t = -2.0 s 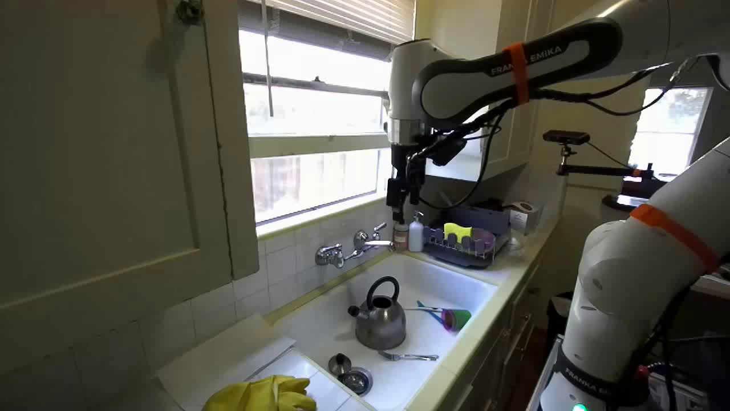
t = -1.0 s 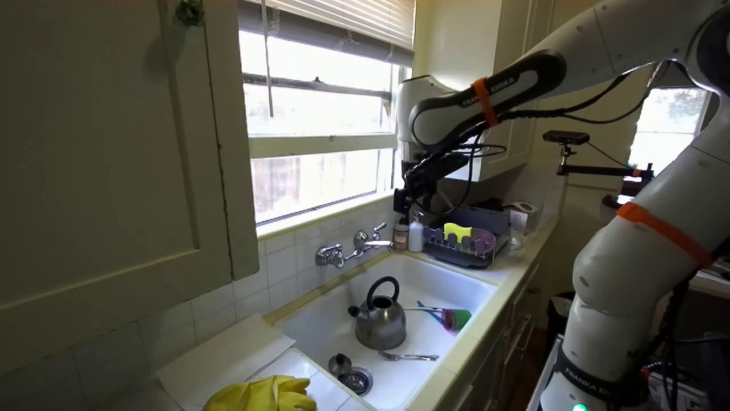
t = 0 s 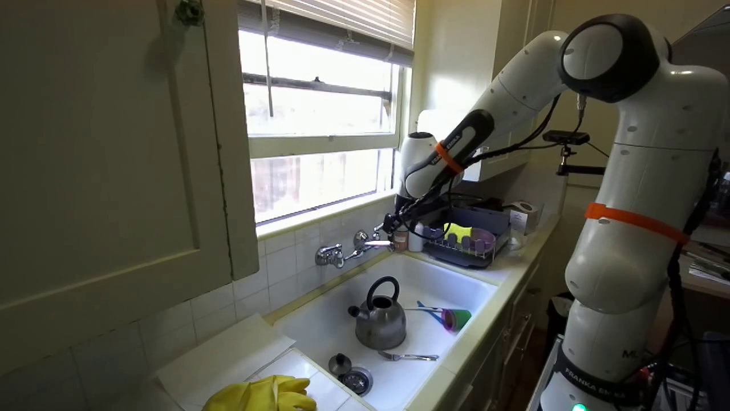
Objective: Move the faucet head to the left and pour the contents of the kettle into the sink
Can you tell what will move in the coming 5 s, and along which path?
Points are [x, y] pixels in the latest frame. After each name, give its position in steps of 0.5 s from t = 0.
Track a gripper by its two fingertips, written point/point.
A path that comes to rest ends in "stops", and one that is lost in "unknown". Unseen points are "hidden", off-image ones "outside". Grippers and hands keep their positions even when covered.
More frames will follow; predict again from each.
gripper: [410, 232]/[391, 241] [398, 239]/[380, 247] [389, 242]/[372, 250] [374, 243]/[359, 251] [369, 241]/[354, 251] [390, 237]/[375, 248] [391, 245]/[377, 257] [388, 245]/[373, 257] [383, 245]/[368, 256] [385, 239]/[371, 251] [389, 246]/[376, 259]

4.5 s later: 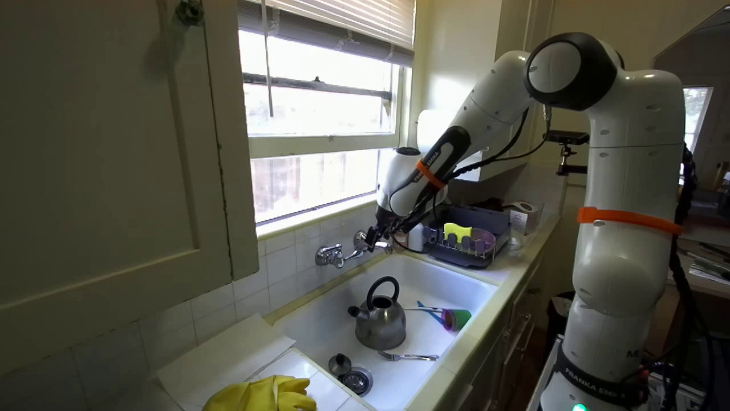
chrome faucet spout: [378, 244] [376, 245] [375, 245] [369, 247] [362, 248] [352, 249] stops
gripper: [385, 239]/[371, 251] [389, 246]/[375, 258] [388, 249]/[374, 261] [380, 251]/[360, 260] [368, 253]/[347, 261] [354, 253]/[333, 260] [353, 255]/[333, 265] [385, 254]/[364, 265] [427, 269]/[402, 275] [441, 272]/[415, 274] [434, 274]/[407, 272]

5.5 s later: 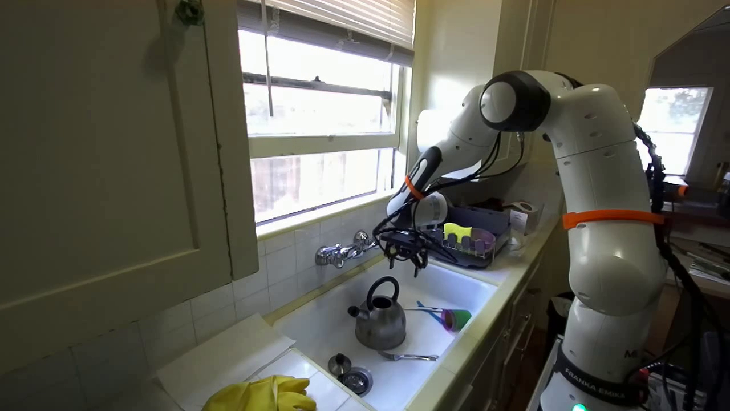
steel kettle with black handle: [380, 319] [380, 319] [380, 319] [380, 319] [379, 319] [379, 318] [380, 317] [384, 315] [389, 314] stops
gripper: [416, 276]/[393, 269] [408, 280]/[387, 271] [401, 286]/[382, 276] [399, 290]/[382, 278] [392, 291]/[386, 286] [389, 290]/[388, 289] [388, 289]/[386, 287] [391, 287]/[389, 285] [396, 285]/[394, 284] stops

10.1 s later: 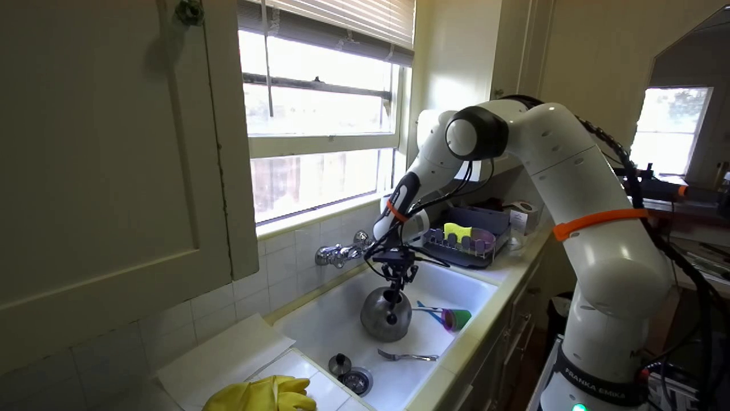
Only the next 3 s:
gripper: [404, 289]/[401, 289] [398, 291]/[396, 290] [400, 290]/[390, 289] [407, 288]/[385, 285] [407, 282]/[384, 279] [410, 275]/[386, 274] [416, 265]/[393, 266]

